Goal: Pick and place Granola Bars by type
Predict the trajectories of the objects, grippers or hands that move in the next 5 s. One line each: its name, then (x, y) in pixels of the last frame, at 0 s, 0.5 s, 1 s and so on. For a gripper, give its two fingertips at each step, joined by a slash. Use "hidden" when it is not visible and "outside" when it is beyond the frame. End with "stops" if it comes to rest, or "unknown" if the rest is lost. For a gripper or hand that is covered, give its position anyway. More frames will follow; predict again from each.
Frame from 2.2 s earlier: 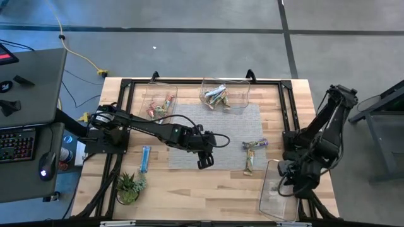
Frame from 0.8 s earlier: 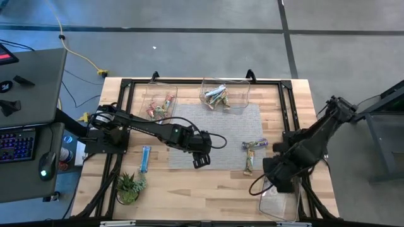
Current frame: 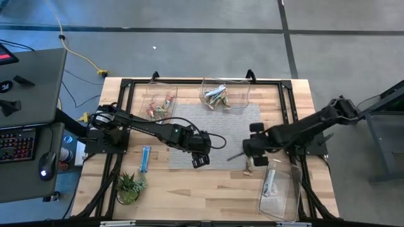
purple and green granola bar: hidden (255, 144) (255, 144) (255, 146) (262, 152) (278, 165) (278, 176) stops
robot's left gripper: (202, 145)/(204, 151) (202, 144)/(204, 150) (202, 144)/(204, 150) (202, 144)/(204, 150) (202, 144)/(204, 150) (201, 144)/(204, 150) (202, 144)/(204, 150) (202, 144)/(204, 150) (187, 142)/(190, 147) (167, 136)/(170, 142) (145, 148)/(151, 150)
robot's right gripper: (251, 147)/(250, 142) (252, 144)/(251, 139) (252, 146)/(251, 142) (251, 146)/(251, 146) (252, 146)/(252, 146) (274, 171)/(274, 171) (280, 179)/(280, 178) (275, 181)/(276, 176) (260, 182)/(258, 177) (239, 145)/(240, 139) (232, 140)/(234, 134)

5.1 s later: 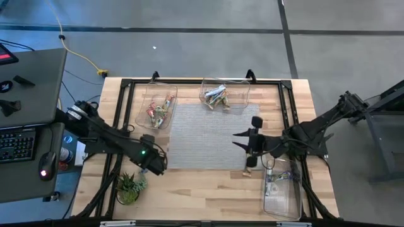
blue granola bar: (145, 159) (153, 156) (160, 153) (167, 149) (189, 150) (211, 151) (229, 152) (229, 151) (229, 151) (239, 156) (266, 168)
robot's left gripper: (146, 150)/(152, 152) (144, 152)/(149, 153) (145, 152)/(150, 153) (168, 146)/(169, 146) (207, 142)/(208, 144) (228, 154)/(226, 157) (231, 152)/(230, 155) (231, 153)/(230, 156) (231, 152)/(229, 155) (230, 147)/(227, 156) (225, 148)/(222, 157)
robot's right gripper: (233, 142)/(233, 136) (233, 144)/(234, 139) (234, 147)/(235, 142) (233, 147)/(233, 142) (227, 151)/(227, 145) (224, 153)/(223, 147) (223, 155)/(222, 149) (223, 157)/(222, 155) (223, 157)/(223, 156) (228, 153)/(228, 153) (256, 180)/(256, 180)

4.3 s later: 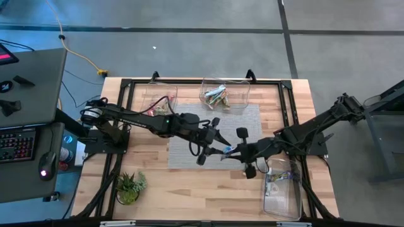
blue granola bar: (229, 151) (255, 163) (282, 176) hidden hidden hidden (286, 187) stops
robot's left gripper: (231, 146)/(229, 153) (228, 146)/(225, 156) (228, 149)/(226, 158) (229, 148)/(228, 157) (230, 148)/(228, 157) (228, 147)/(228, 156) (224, 131)/(224, 140) (219, 132)/(220, 140) stops
robot's right gripper: (225, 157)/(225, 156) (242, 166)/(242, 166) (278, 185)/(278, 185) (292, 188)/(293, 187) (287, 192)/(287, 188) (251, 161)/(251, 157) (247, 151)/(248, 147) (248, 148)/(249, 144) (250, 152)/(251, 148) (249, 154)/(250, 150) (246, 152)/(246, 152)

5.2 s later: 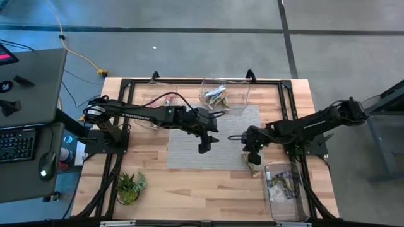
gold granola bar: (251, 165) (251, 165) (251, 165) (250, 165) (248, 164) (239, 148) (233, 99) (234, 95) (235, 99) stops
robot's left gripper: (219, 132)/(219, 141) (218, 132)/(219, 141) (219, 132)/(219, 141) (218, 132)/(219, 141) (218, 132)/(219, 141) (219, 132)/(219, 141) (219, 132)/(220, 141) (218, 131)/(219, 139) (216, 131)/(217, 140) (190, 114)/(192, 122) (154, 107)/(158, 114)
robot's right gripper: (243, 151)/(243, 151) (244, 155)/(244, 154) (248, 160)/(249, 155) (247, 158)/(249, 153) (245, 159)/(246, 156) (235, 148)/(235, 148) (232, 87)/(232, 87) (231, 88)/(231, 88) (231, 89)/(233, 87) (237, 99)/(239, 94) (263, 113)/(263, 107)

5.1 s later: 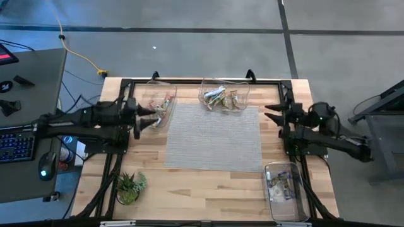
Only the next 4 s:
robot's left gripper: (156, 111)/(158, 118) (153, 113)/(155, 120) (160, 119)/(161, 126) stops
robot's right gripper: (263, 112)/(264, 107) (257, 121)/(257, 116) stops

